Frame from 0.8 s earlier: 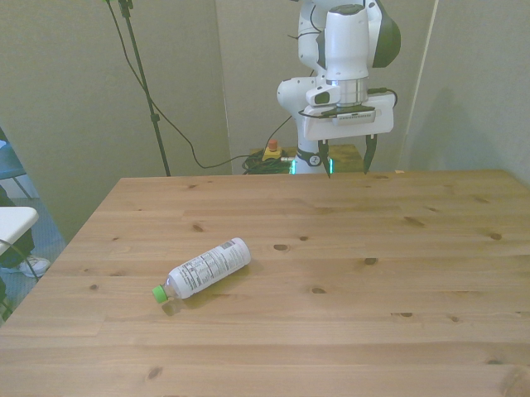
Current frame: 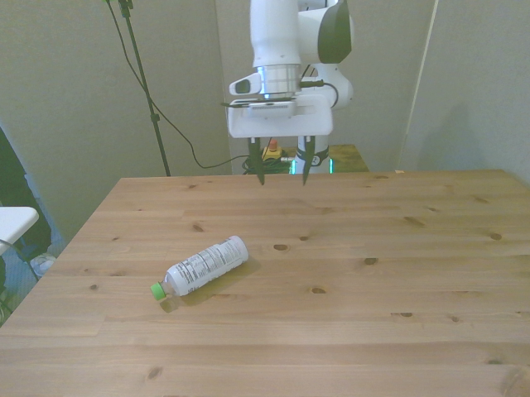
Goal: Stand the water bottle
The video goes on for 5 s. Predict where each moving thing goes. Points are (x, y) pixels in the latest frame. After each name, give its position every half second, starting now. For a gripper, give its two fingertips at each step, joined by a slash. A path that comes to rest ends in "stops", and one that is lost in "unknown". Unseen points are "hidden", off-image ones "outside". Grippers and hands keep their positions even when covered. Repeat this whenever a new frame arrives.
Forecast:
white bottle with green cap: (203, 266) (203, 266) (203, 266) (203, 266) (203, 266) (203, 266) (203, 266) (203, 266) (209, 263) (230, 253) (250, 243)
robot gripper: (263, 184)/(304, 184) (214, 204)/(254, 209) (162, 240)/(195, 252) (138, 266)/(165, 284) (145, 284)/(171, 303) (153, 292)/(180, 312) (157, 293)/(184, 313) (160, 290)/(184, 308) (167, 288)/(181, 297) (190, 261)/(208, 268) (213, 235)/(235, 240)

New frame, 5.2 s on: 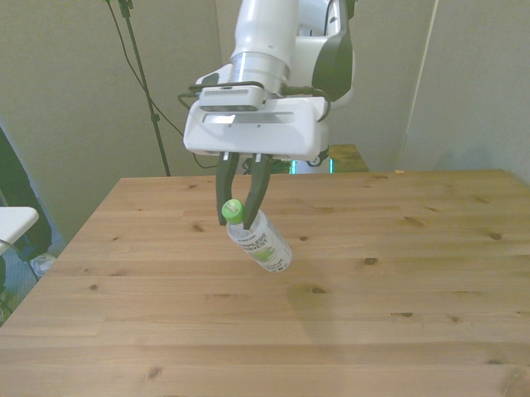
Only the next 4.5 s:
white bottle with green cap: (258, 239) (270, 239) (272, 249) (267, 265) (264, 277) (267, 275) stops
robot gripper: (223, 225)/(246, 228) (242, 214)/(267, 219) (247, 220)/(271, 226) (242, 236)/(265, 243) (238, 249)/(261, 257) (233, 246)/(263, 258) (228, 244)/(265, 259) (232, 218)/(273, 231) (238, 186)/(282, 196) (244, 154)/(291, 160)

